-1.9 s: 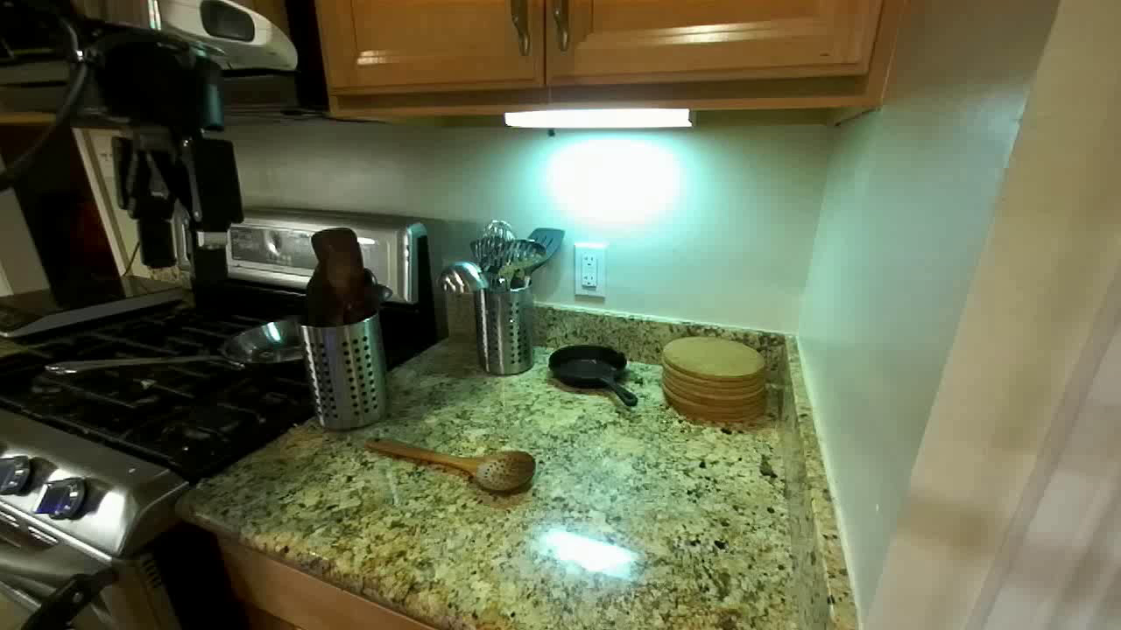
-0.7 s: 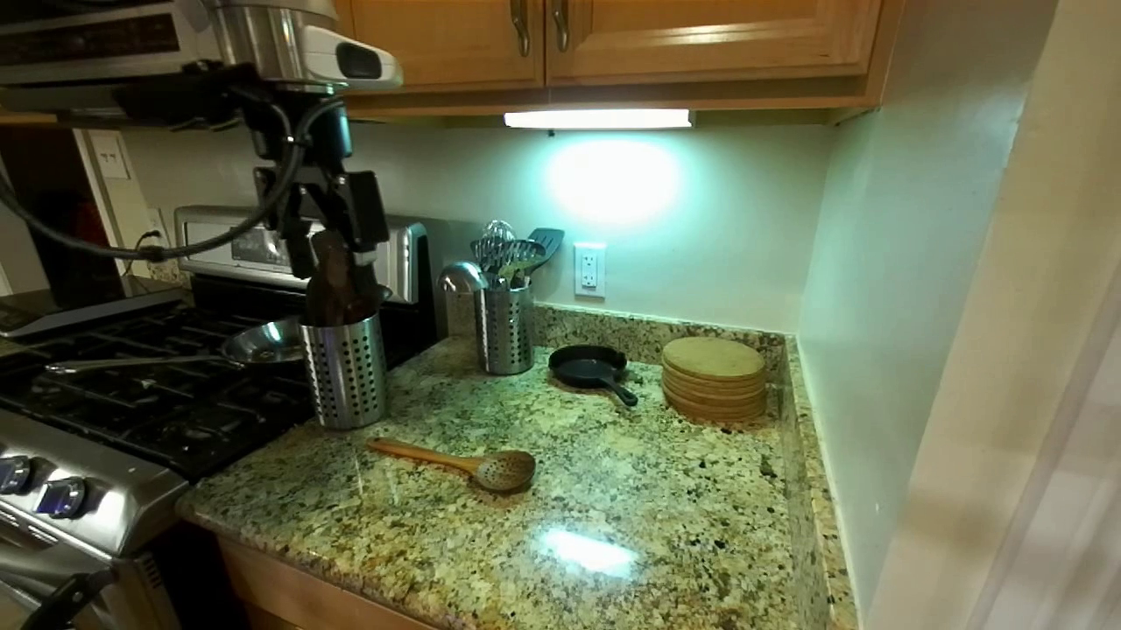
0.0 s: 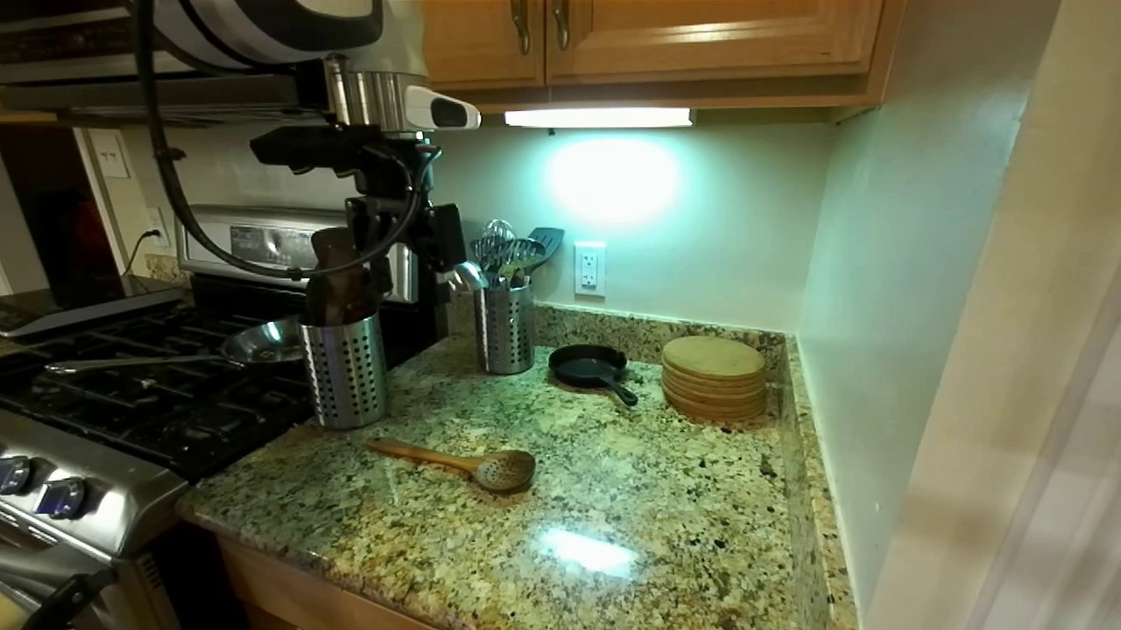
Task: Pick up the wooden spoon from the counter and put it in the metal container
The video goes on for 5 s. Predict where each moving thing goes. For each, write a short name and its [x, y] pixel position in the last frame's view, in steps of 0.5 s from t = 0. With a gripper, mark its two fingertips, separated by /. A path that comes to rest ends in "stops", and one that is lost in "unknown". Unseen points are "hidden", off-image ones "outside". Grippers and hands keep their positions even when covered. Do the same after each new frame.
gripper: [442, 303]/[388, 291] [448, 309]/[395, 297] [502, 349]/[449, 335] [529, 402]/[475, 384] [536, 408]/[482, 391] [543, 430]/[487, 407] [559, 466]/[503, 439] [562, 488]/[507, 461] [553, 487]/[517, 468] [559, 493]/[504, 462] [555, 484]/[514, 458]

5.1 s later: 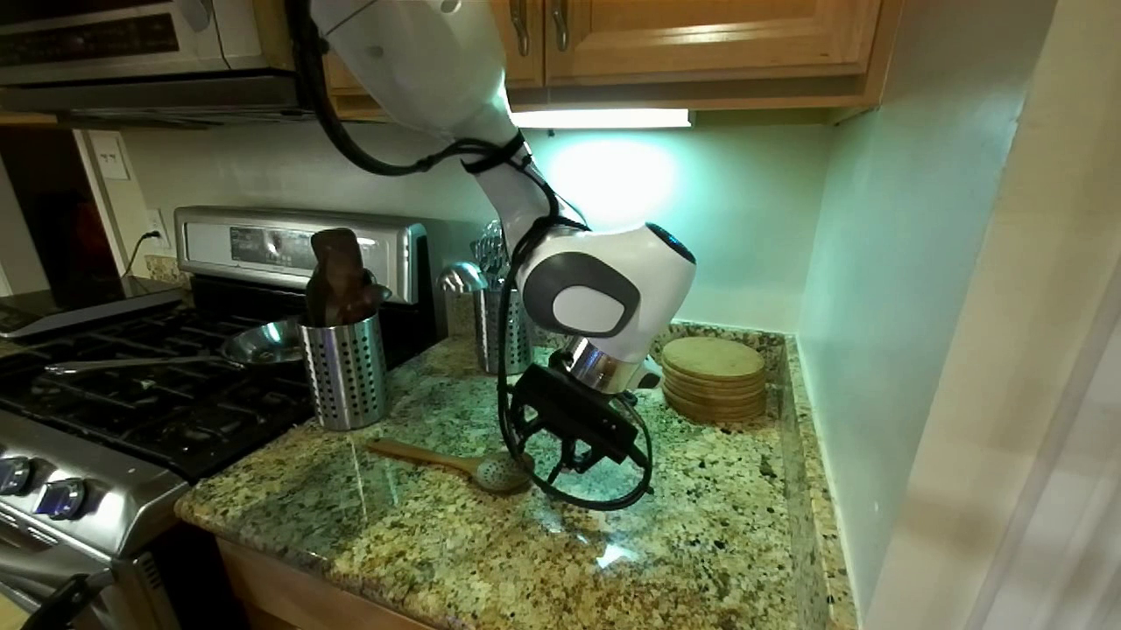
gripper: [552, 481]/[518, 459] [539, 492]/[518, 478] [537, 491]/[518, 476] [530, 484]/[523, 479] [538, 472]/[532, 468] [556, 419]/[550, 416] [548, 348]/[544, 347] [553, 389]/[527, 377] [572, 442]/[520, 415] [578, 468]/[523, 440] [576, 481]/[522, 451]

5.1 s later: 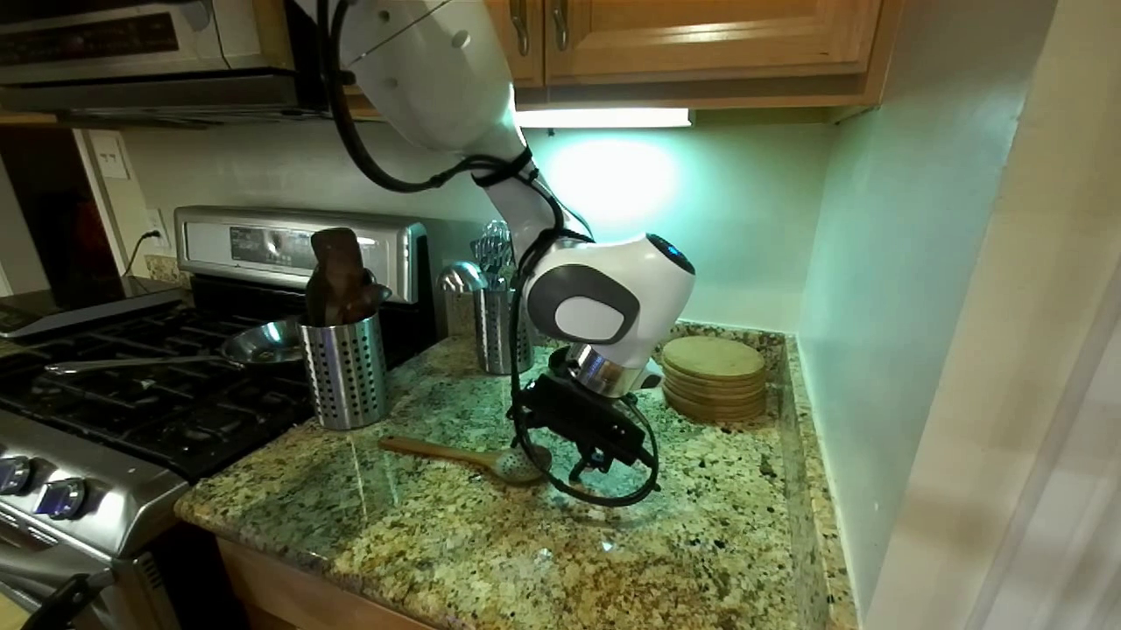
gripper: [571, 480]/[518, 450] [550, 475]/[498, 445] [546, 491]/[499, 462] [535, 492]/[514, 479] [533, 486]/[519, 478] [535, 471]/[522, 463] [539, 418]/[536, 417] [547, 409]/[531, 402] [556, 447]/[513, 428] [560, 467]/[505, 443] [541, 468]/[488, 443]

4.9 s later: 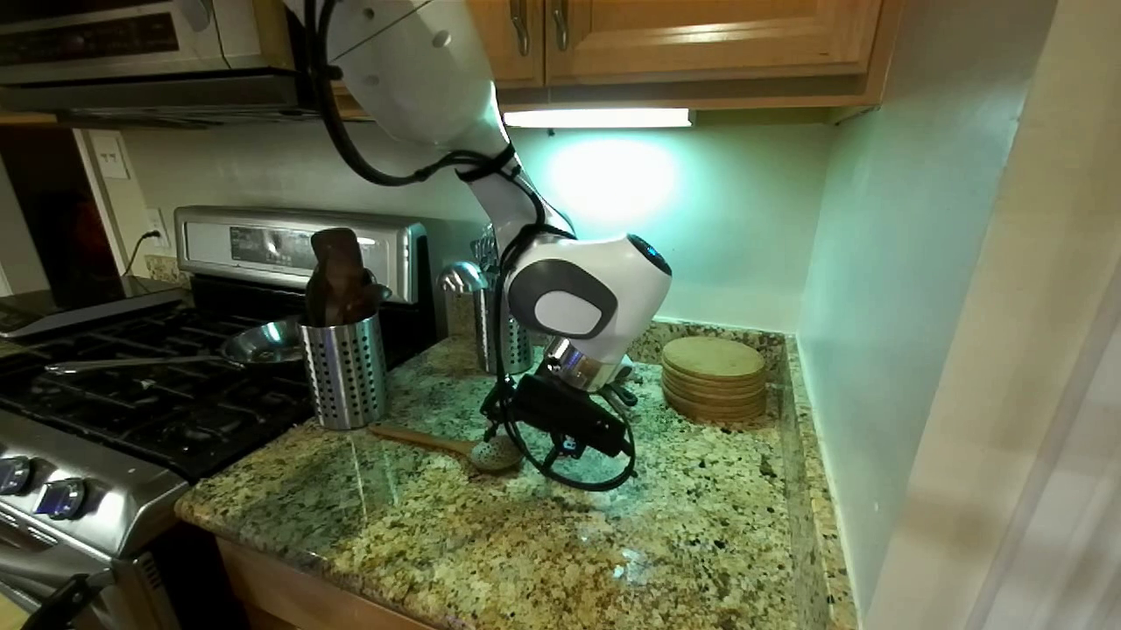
gripper: [544, 468]/[491, 443] [535, 468]/[483, 444] [524, 469]/[481, 448] [510, 470]/[489, 459] [504, 469]/[494, 464] [516, 458]/[507, 453] [547, 415]/[541, 413] [549, 418]/[531, 412] [539, 462]/[495, 442] [521, 473]/[468, 442] [510, 472]/[458, 441]

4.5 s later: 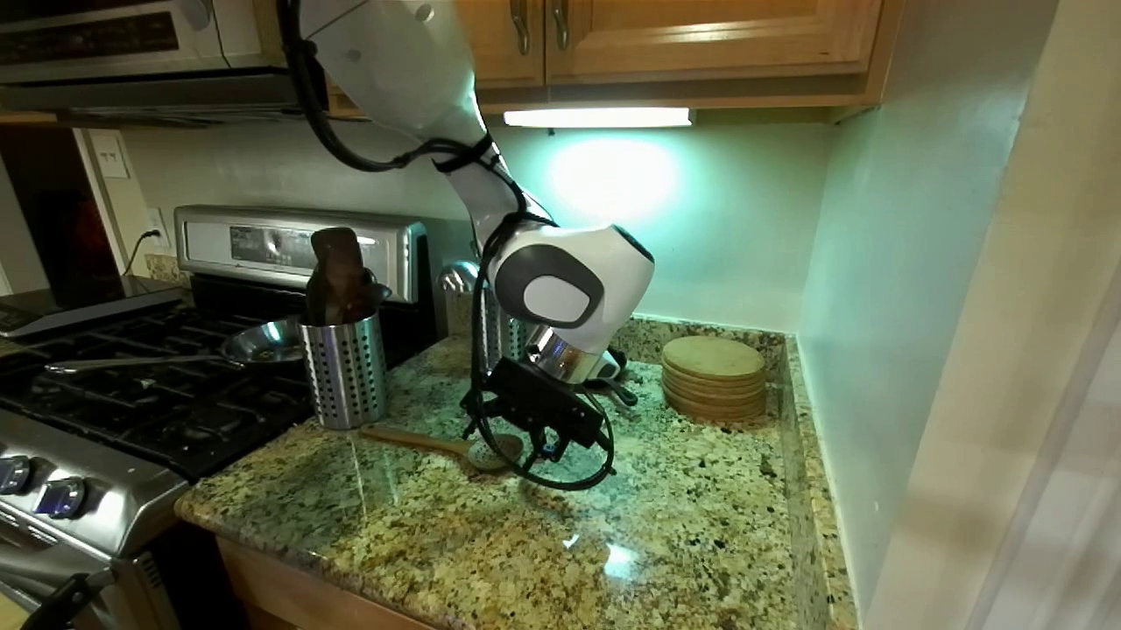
slotted wooden spoon: [454, 448] [446, 448] [439, 448] [426, 448] [409, 448] [419, 452] [432, 455] [444, 458] [455, 460] stops
gripper: [523, 472]/[470, 442] [510, 473]/[458, 441] [504, 471]/[462, 445] [491, 468]/[474, 458] [486, 464]/[483, 461] [503, 465]/[499, 462] [539, 464]/[535, 461] [550, 464]/[533, 455] [560, 459]/[517, 438] [551, 463]/[499, 436] [541, 467]/[490, 438]

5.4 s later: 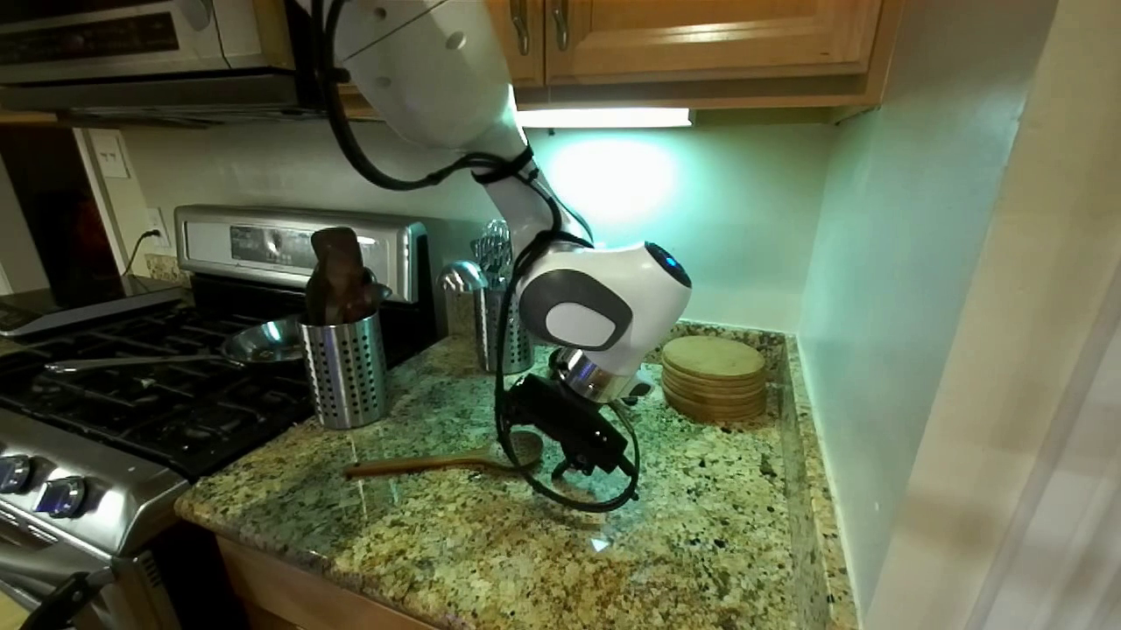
slotted wooden spoon: [455, 460] [455, 460] [455, 460] [451, 459] [450, 459] [447, 459] [444, 459] [438, 459] [436, 455] [443, 431] [449, 368]
gripper: [554, 479]/[503, 445] [561, 481]/[515, 444] [555, 474]/[509, 438] [538, 463]/[490, 430] [533, 470]/[484, 436] [527, 474]/[490, 448] [529, 473]/[493, 447] [526, 464]/[514, 456] [524, 459]/[518, 455] [528, 427]/[523, 424] [526, 344]/[522, 341]

